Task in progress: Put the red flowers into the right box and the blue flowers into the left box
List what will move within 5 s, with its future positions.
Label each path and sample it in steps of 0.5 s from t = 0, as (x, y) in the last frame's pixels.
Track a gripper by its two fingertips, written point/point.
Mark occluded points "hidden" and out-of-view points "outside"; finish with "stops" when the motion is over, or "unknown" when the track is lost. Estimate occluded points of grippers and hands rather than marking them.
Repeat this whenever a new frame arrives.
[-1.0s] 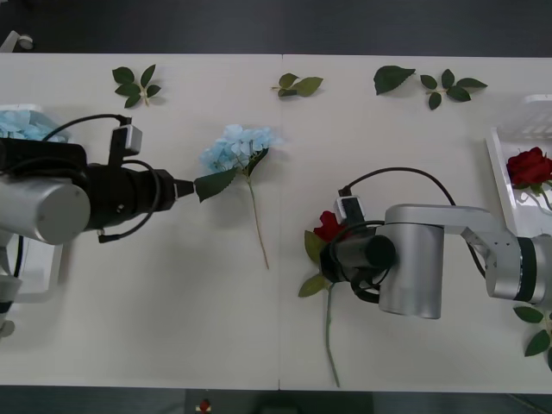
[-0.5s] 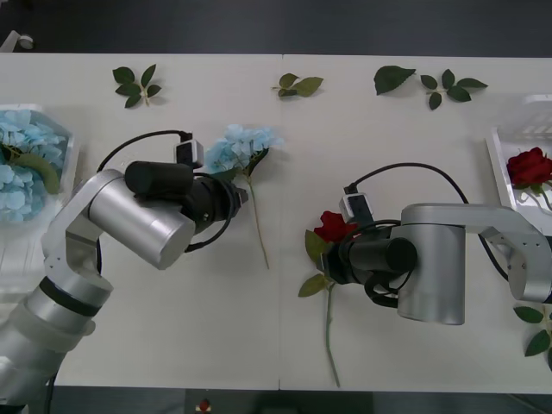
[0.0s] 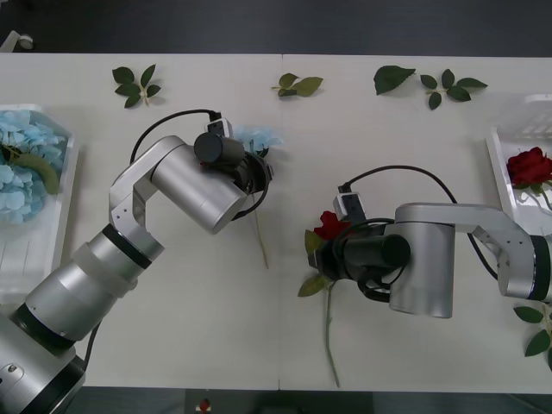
blue hydrangea flower: (240, 164) (238, 164) (221, 153) (196, 136) hidden hidden hidden hidden hidden hidden hidden
red rose: (328, 263) (329, 263) (331, 263) (350, 239) (394, 182) (494, 117) hidden hidden (538, 197) stops
robot's left gripper: (269, 170)/(228, 183) (258, 170)/(228, 180) (232, 174)/(232, 174) (148, 131)/(148, 131) outside outside outside outside outside (18, 142)/outside (148, 184)/(137, 175)
robot's right gripper: (312, 260)/(356, 253) (320, 267)/(361, 259) (331, 265)/(341, 263) (335, 263)/(336, 262) (363, 211)/(363, 210) (534, 113)/(535, 113) outside outside outside (498, 118)/(526, 116) (443, 110)/(456, 82)

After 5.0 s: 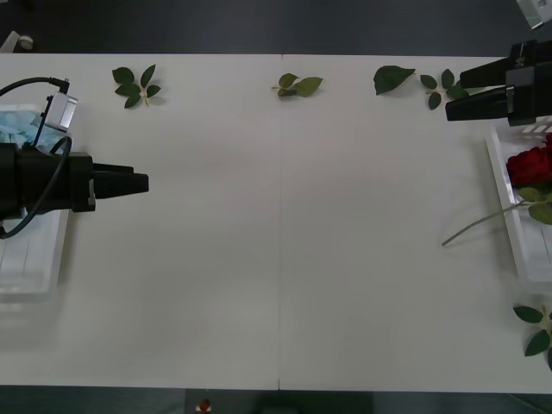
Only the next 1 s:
robot's left gripper: (148, 184)/(137, 175) (145, 204)/(150, 174) (145, 212)/(150, 180)
robot's right gripper: (443, 110)/(456, 82) (350, 173)/(364, 132) (310, 195)/(321, 149)

